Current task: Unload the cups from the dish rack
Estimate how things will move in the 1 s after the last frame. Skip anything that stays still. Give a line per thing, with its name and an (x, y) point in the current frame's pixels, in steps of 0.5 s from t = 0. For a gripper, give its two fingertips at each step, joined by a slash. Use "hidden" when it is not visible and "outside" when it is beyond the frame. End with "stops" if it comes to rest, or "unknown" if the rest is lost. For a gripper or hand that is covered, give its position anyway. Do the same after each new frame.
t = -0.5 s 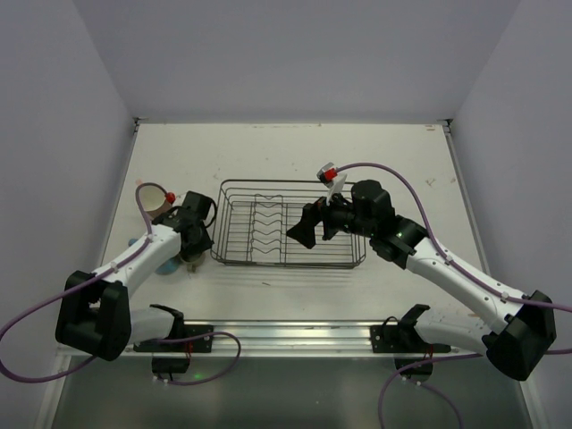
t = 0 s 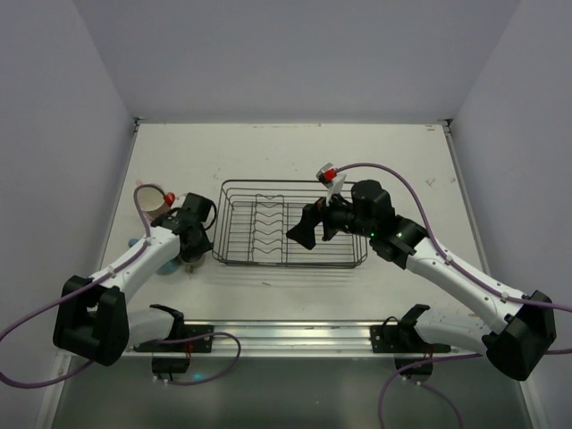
robot's left gripper: (195, 253)/(203, 250) (192, 247)/(203, 242) (185, 226)/(202, 218)

